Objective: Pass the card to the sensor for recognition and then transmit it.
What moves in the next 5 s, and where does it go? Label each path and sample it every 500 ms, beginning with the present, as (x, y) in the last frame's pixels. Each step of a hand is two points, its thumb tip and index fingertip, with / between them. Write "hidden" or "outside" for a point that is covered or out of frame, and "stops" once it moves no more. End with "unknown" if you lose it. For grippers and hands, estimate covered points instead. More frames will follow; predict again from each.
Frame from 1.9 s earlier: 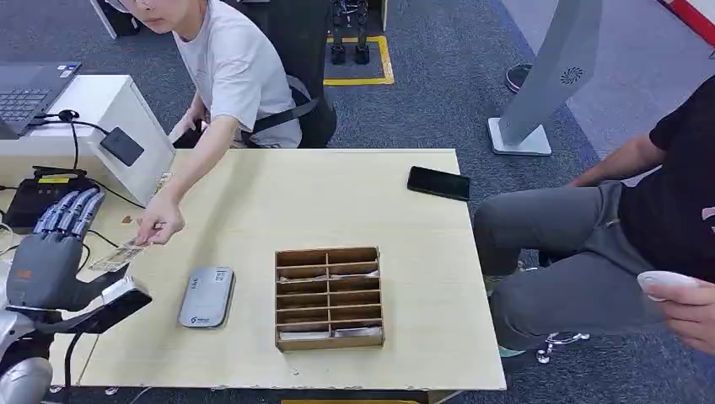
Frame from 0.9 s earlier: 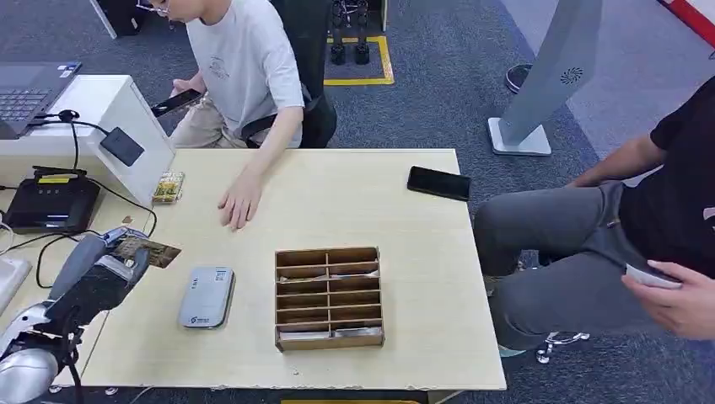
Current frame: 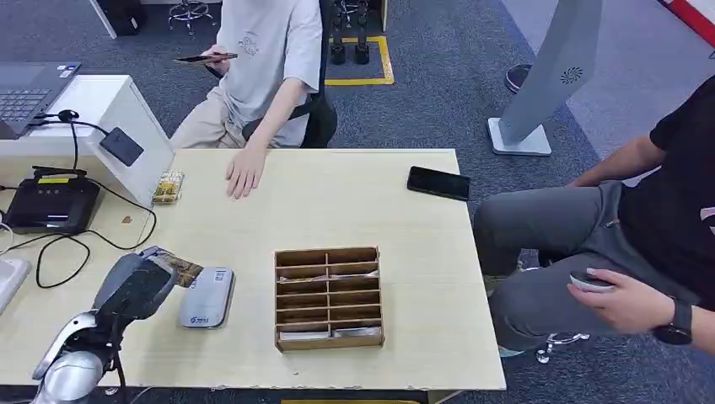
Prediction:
gold printed card: (174, 267) (177, 269) (180, 282) (182, 292) (184, 297) (186, 299) (182, 272) (147, 200) (130, 154) (154, 151) (190, 157)
dark smartphone: (206, 58) (211, 44) (211, 46) (208, 49) (209, 45) (208, 46) (207, 49) (205, 62) (192, 91) (183, 94) (181, 77)
white round controller: (593, 283) (580, 304) (580, 306) (575, 312) (571, 315) (573, 302) (593, 262) (571, 218) (546, 203) (558, 203) (582, 202)
robot hand: (172, 271)/(163, 253) (173, 273)/(166, 256) (179, 286)/(172, 268) (180, 296)/(173, 276) (181, 300)/(176, 279) (184, 301)/(178, 281) (181, 272)/(169, 257) (145, 201)/(129, 187) (130, 157)/(118, 140) (141, 166)/(131, 125) (150, 192)/(141, 112)
white-shirted person's right hand: (228, 177)/(229, 194) (227, 177)/(228, 195) (221, 176)/(223, 196) (222, 176)/(225, 196) (222, 176)/(225, 196) (225, 176)/(226, 193) (227, 175)/(226, 190) (229, 173)/(226, 188) (197, 158)/(201, 177) (181, 151)/(188, 169) (192, 158)/(193, 166)
white-shirted person's left hand: (203, 55)/(206, 64) (214, 31)/(201, 46) (212, 39)/(200, 50) (212, 33)/(206, 46) (212, 36)/(208, 48) (213, 37)/(207, 50) (212, 35)/(205, 50) (206, 46)/(202, 59) (189, 77)/(190, 92) (181, 80)/(181, 97) (182, 61)/(178, 77)
black-shirted person's hand with watch: (589, 271)/(567, 287) (574, 294)/(557, 311) (572, 295)/(556, 314) (570, 300)/(555, 319) (565, 304)/(551, 322) (568, 290)/(552, 307) (591, 245)/(565, 261) (578, 207)/(546, 216) (558, 197)/(525, 201) (571, 197)/(535, 200) (594, 195)/(556, 200)

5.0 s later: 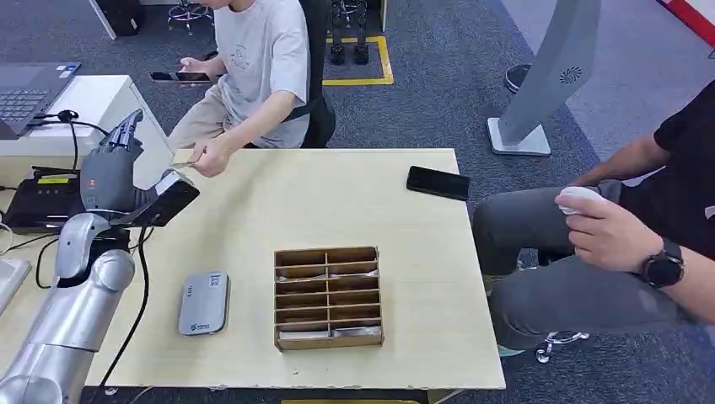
gold printed card: (190, 157) (180, 176) (172, 176) (170, 178) (170, 180) stops
dark smartphone: (181, 77) (193, 52) (196, 44) (196, 45) (198, 45) (201, 44) (199, 49) (193, 57) (188, 66) (183, 67) (176, 60)
white round controller: (582, 202) (673, 182) (664, 187) (649, 195) (656, 195) (660, 194) (654, 196) (641, 200) (628, 204) (621, 208) (624, 202)
robot hand: (150, 192)/(141, 112) (202, 226)/(197, 144) (250, 257)/(258, 185) (265, 273)/(282, 206) (272, 287)/(292, 221) (270, 293)/(292, 227) (272, 299)/(295, 231) (277, 303)/(299, 236) (282, 308)/(303, 240) stops
white-shirted person's right hand: (192, 158)/(193, 166) (185, 166)/(187, 175) (177, 162)/(180, 175) (176, 162)/(178, 179) (174, 166)/(175, 184) (170, 169)/(165, 187) (167, 171)/(160, 189) stops
white-shirted person's left hand: (182, 61)/(178, 77) (199, 39)/(194, 54) (205, 32)/(190, 48) (204, 33)/(185, 50) (204, 33)/(187, 50) (199, 34)/(188, 48) (194, 39)/(187, 52) (189, 47)/(183, 62) (183, 55)/(180, 71) (180, 56)/(174, 73) (174, 50)/(166, 66)
black-shirted person's hand with watch: (594, 195)/(556, 200) (686, 177)/(647, 178) (677, 181)/(639, 184) (663, 189)/(625, 192) (671, 189)/(633, 193) (674, 188)/(637, 191) (667, 190)/(631, 194) (654, 195)/(618, 198) (641, 199)/(606, 202) stops

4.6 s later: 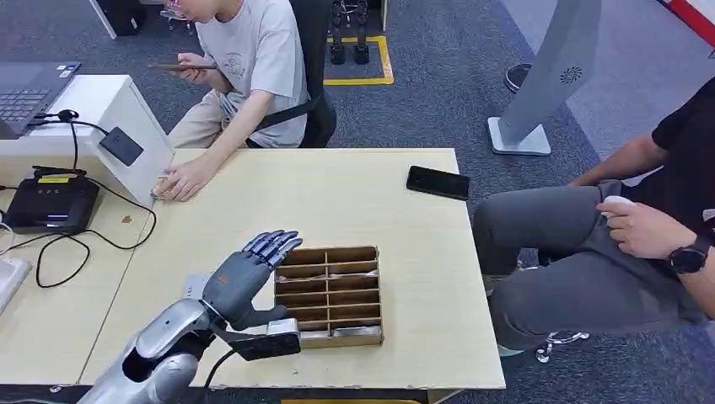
wooden card organizer: (328, 298) (328, 298) (328, 298) (328, 298) (328, 298) (328, 298) (328, 298) (325, 308) stops
gold printed card: (302, 280) (302, 280) (302, 280) (302, 280) (302, 280) (302, 280) (297, 281) (288, 282) (287, 282) (287, 282) (238, 229)
dark smartphone: (182, 66) (174, 59) (171, 65) (170, 68) (170, 69) (171, 67) (170, 63) (167, 63) (166, 73) stops
robot hand: (285, 309)/(302, 240) (283, 310)/(297, 241) (289, 310)/(303, 240) (292, 312)/(305, 241) (293, 312)/(306, 243) (294, 307)/(305, 250) (292, 292)/(301, 269) (290, 285)/(297, 276) (289, 285)/(296, 276) (289, 285)/(296, 276) (228, 227)/(239, 220)
white-shirted person's right hand: (165, 172)/(155, 192) (169, 166)/(155, 189) (167, 173)/(164, 189) (173, 176)/(174, 188) (174, 163)/(179, 185) (178, 158)/(180, 182) (188, 163)/(180, 179) (187, 169)/(181, 177) (189, 171)/(181, 177) (190, 166)/(181, 176) (202, 156)/(196, 162)
white-shirted person's left hand: (180, 56)/(172, 73) (172, 49)/(164, 65) (166, 55)/(160, 73) (163, 59)/(159, 77) (164, 62)/(159, 78) (167, 55)/(163, 75) (169, 44)/(165, 68) (170, 47)/(166, 67) (167, 59)/(168, 77) (166, 61)/(155, 81) (160, 63)/(152, 83)

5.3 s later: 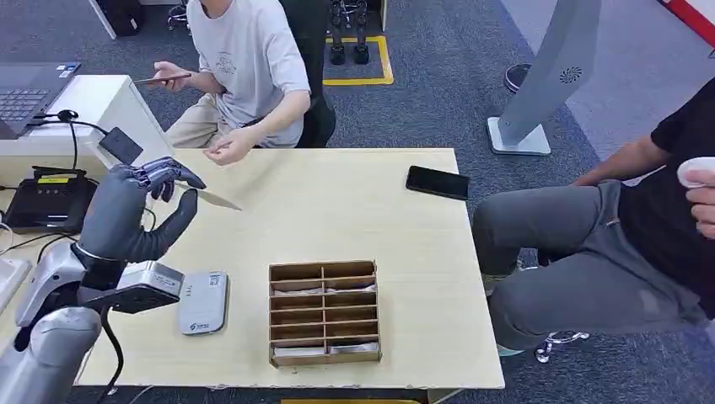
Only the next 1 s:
gold printed card: (209, 196) (204, 193) (180, 170)
white round controller: (700, 174) (631, 199) (620, 206)
robot hand: (191, 193)/(204, 186) (187, 189)/(200, 182) (175, 165)/(182, 155)
white-shirted person's right hand: (209, 150)/(206, 154) (204, 133)/(207, 141) (184, 153)/(197, 176)
black-shirted person's hand with watch: (713, 169)/(685, 175) (649, 196)/(613, 202) (638, 203)/(601, 210)

